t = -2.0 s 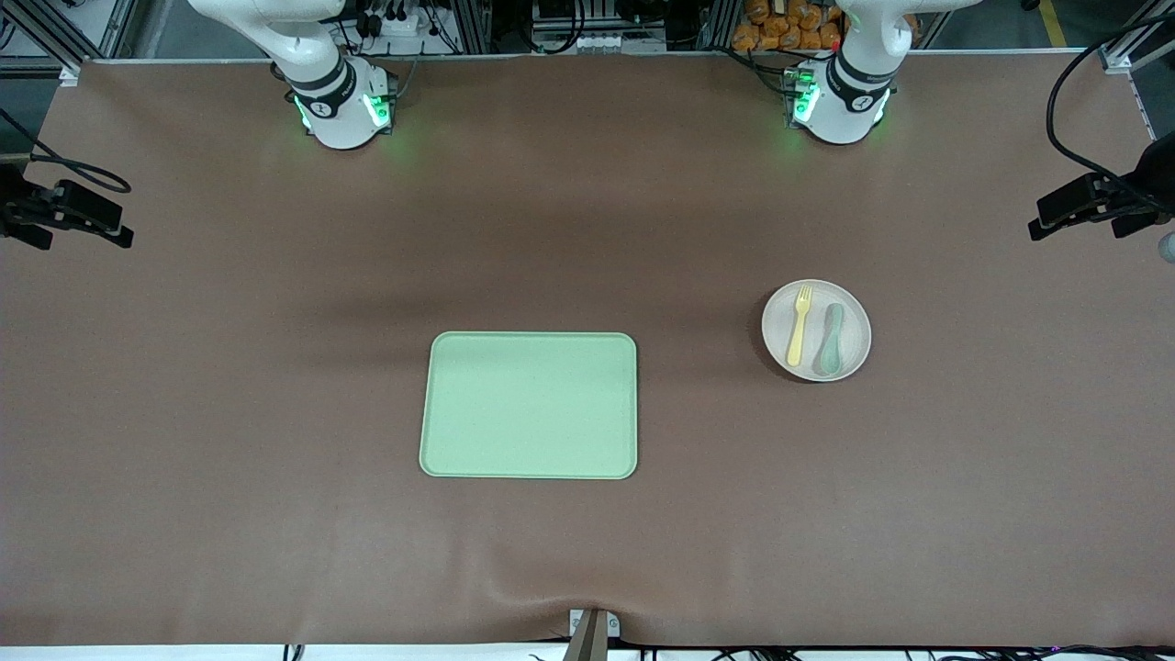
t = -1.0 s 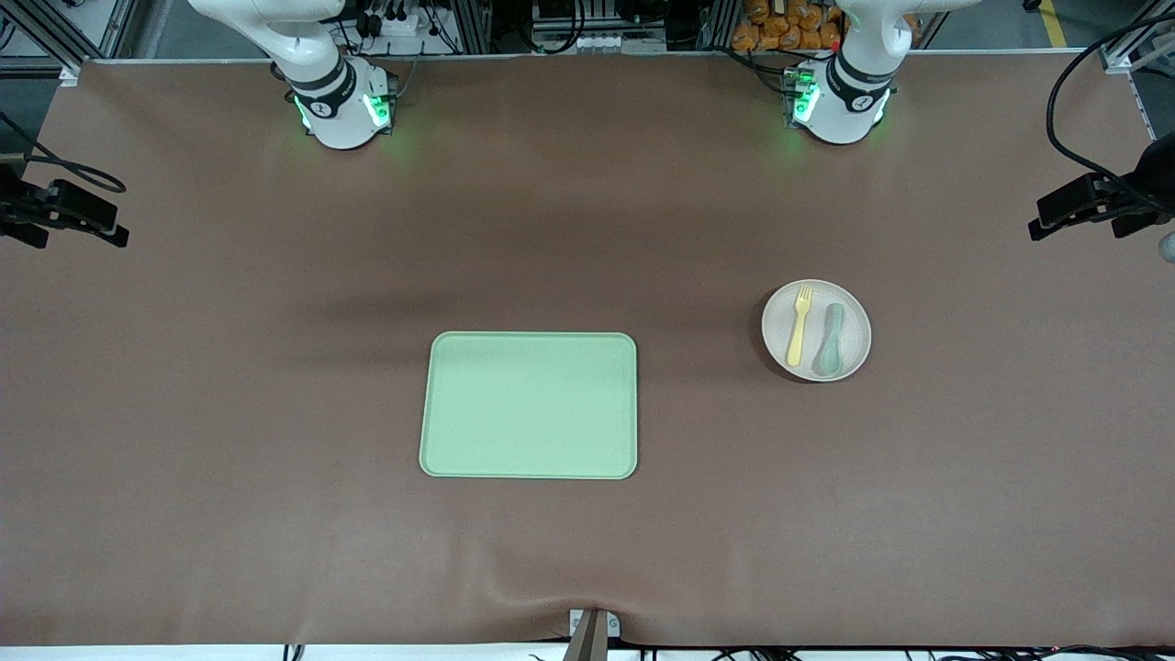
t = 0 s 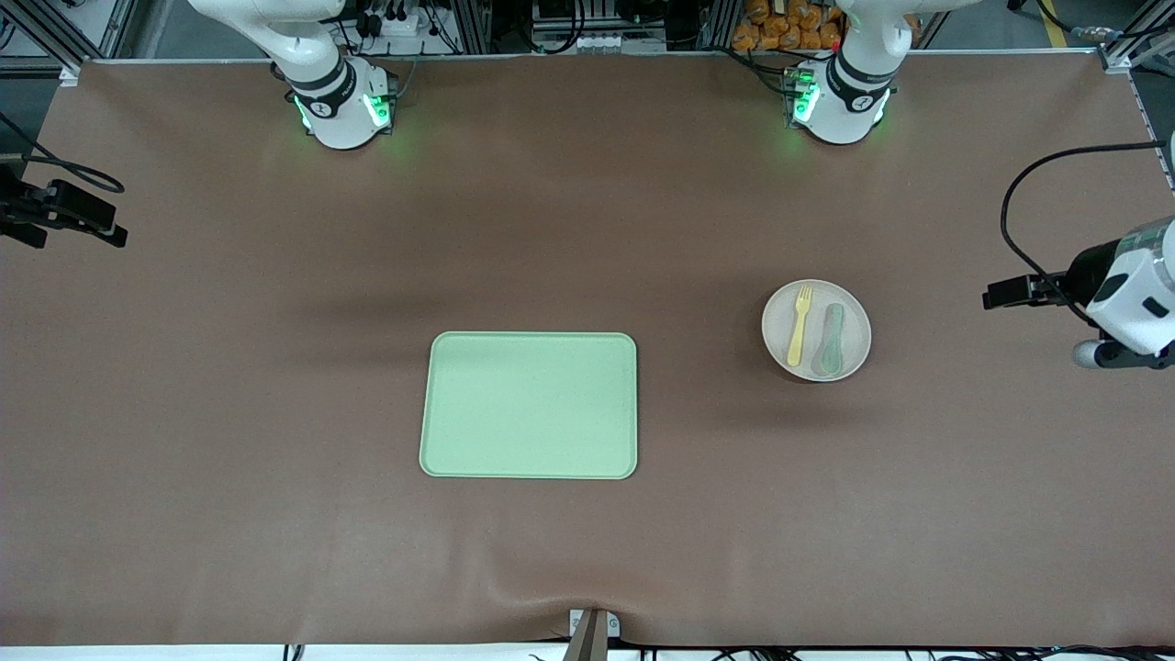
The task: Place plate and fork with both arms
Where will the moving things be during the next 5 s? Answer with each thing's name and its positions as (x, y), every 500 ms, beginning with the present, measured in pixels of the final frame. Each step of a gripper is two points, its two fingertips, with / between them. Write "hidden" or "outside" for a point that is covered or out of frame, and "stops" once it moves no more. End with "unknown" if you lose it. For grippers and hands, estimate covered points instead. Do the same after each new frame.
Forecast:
robot's left gripper: (987, 302)/(1053, 297) (959, 348)/(1020, 343) (924, 364)/(978, 360) (890, 348)/(940, 344) (861, 333)/(908, 331) (860, 333)/(901, 331) (858, 335)/(889, 333) (855, 335)/(876, 334) (856, 335)/(867, 335) (862, 336)/(865, 336) (871, 344)/(874, 343)

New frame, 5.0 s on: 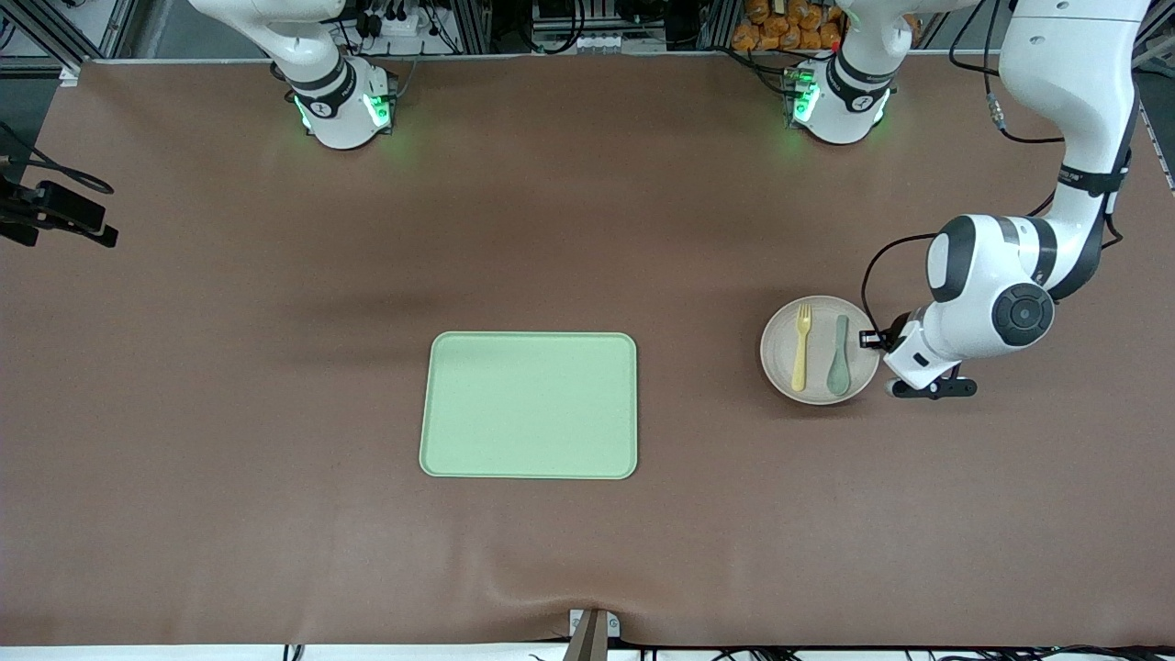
round beige plate: (819, 351) (782, 363) (713, 373) (643, 383) (577, 391) (549, 395) (553, 402) stops
yellow fork: (802, 347) (762, 362) (694, 371) (625, 381) (562, 389) (535, 393) (540, 400) stops
pale green spoon: (839, 356) (804, 369) (735, 378) (665, 387) (599, 395) (571, 398) stops
robot's left gripper: (871, 344)/(873, 344) (836, 358)/(838, 357) (763, 363)/(765, 363) (691, 371)/(693, 370) (625, 381)/(627, 381) (596, 384)/(598, 384) (596, 390)/(598, 390) (589, 395)/(610, 391) (577, 396)/(621, 387) (626, 399)/(677, 393) (703, 413)/(759, 405)
robot's right gripper: (38, 239)/(112, 240) (38, 239)/(112, 240) (38, 242)/(112, 243) (39, 247)/(113, 248) (58, 261)/(129, 262) (124, 286)/(193, 280) (177, 298)/(247, 285) (287, 336)/(352, 323) (409, 394)/(467, 374) (463, 420)/(514, 396) (473, 417)/(521, 397)

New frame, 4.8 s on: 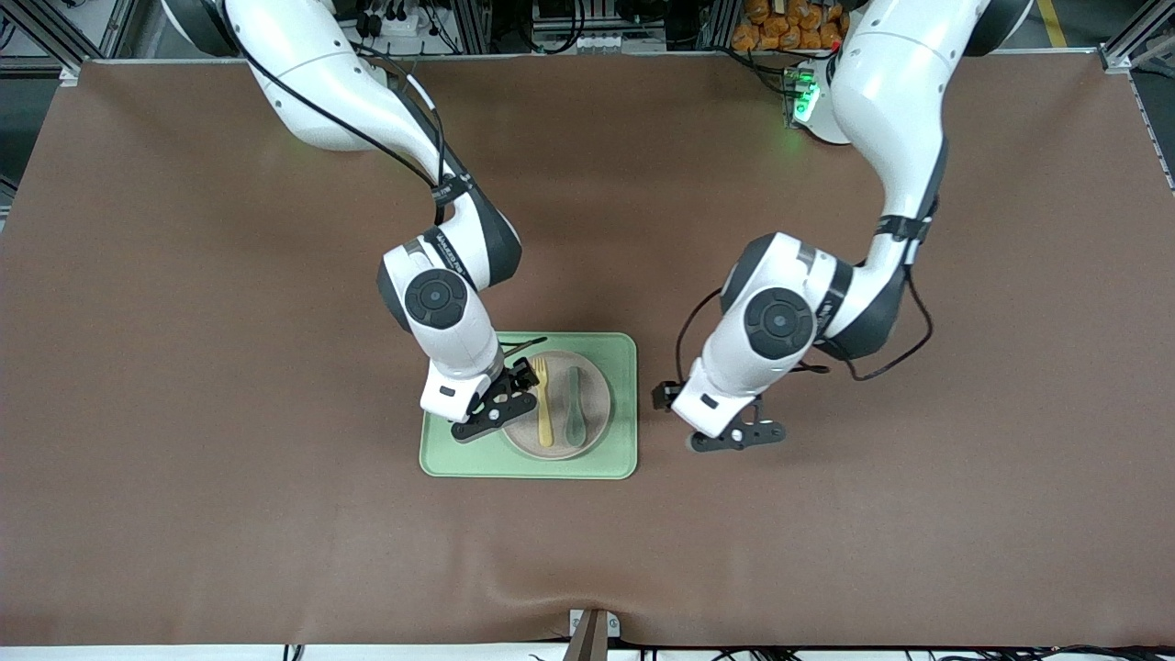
yellow fork: (542, 402) (542, 402) (542, 402) (542, 402) (542, 402) (542, 402) (540, 405) (536, 407) (532, 409) (513, 420) (447, 430)
robot's left gripper: (667, 407)/(721, 400) (741, 415)/(799, 407) (838, 419)/(901, 420) (914, 357)/(984, 360) (1028, 293)/(1108, 298) (1053, 240)/(1136, 244) (1059, 241)/(1144, 244) (1072, 241)/(1156, 243) (1072, 241)/(1156, 243) (1029, 245)/(1111, 244) (1029, 245)/(1110, 245)
robot's right gripper: (472, 418)/(521, 396) (476, 414)/(524, 398) (501, 398)/(551, 389) (504, 398)/(553, 392) (507, 398)/(552, 392) (509, 395)/(553, 390) (512, 393)/(554, 388) (530, 394)/(540, 392) (532, 395)/(538, 394) (517, 407)/(523, 406) (429, 425)/(436, 424)

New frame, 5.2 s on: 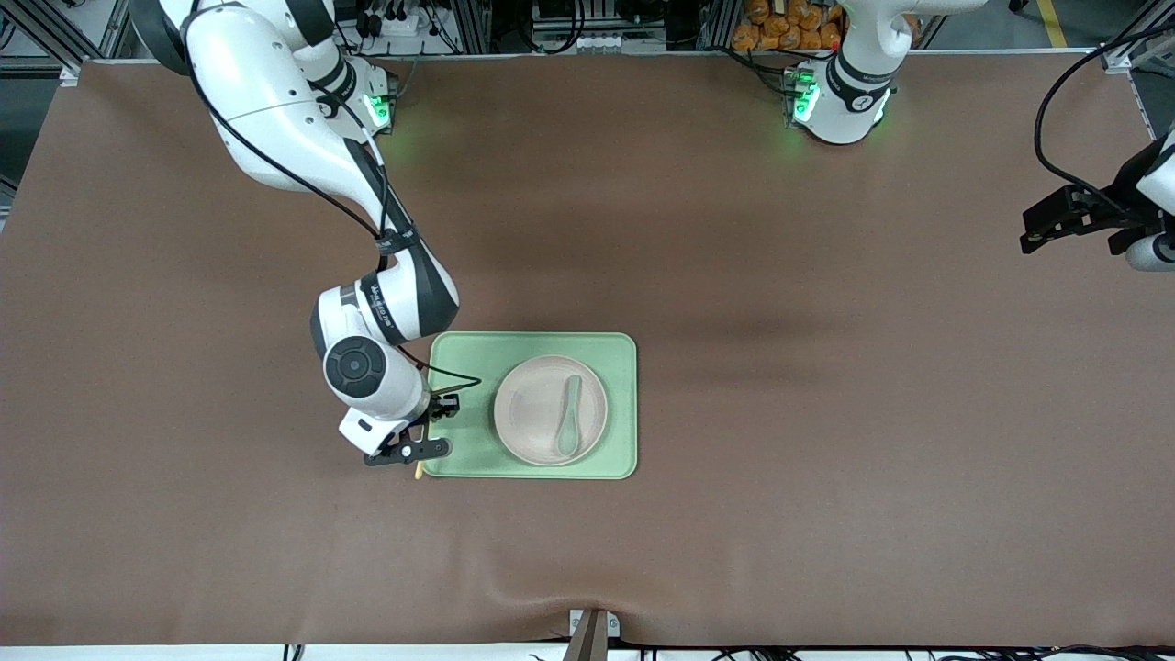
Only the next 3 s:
yellow fork: (426, 433) (444, 421) (452, 417) stops
robot's right gripper: (427, 418)/(433, 417) (442, 403)/(448, 402) (447, 397)/(457, 395) (420, 399)/(464, 390) (215, 389)/(272, 375) (73, 280)/(139, 268) (69, 213)/(146, 208)

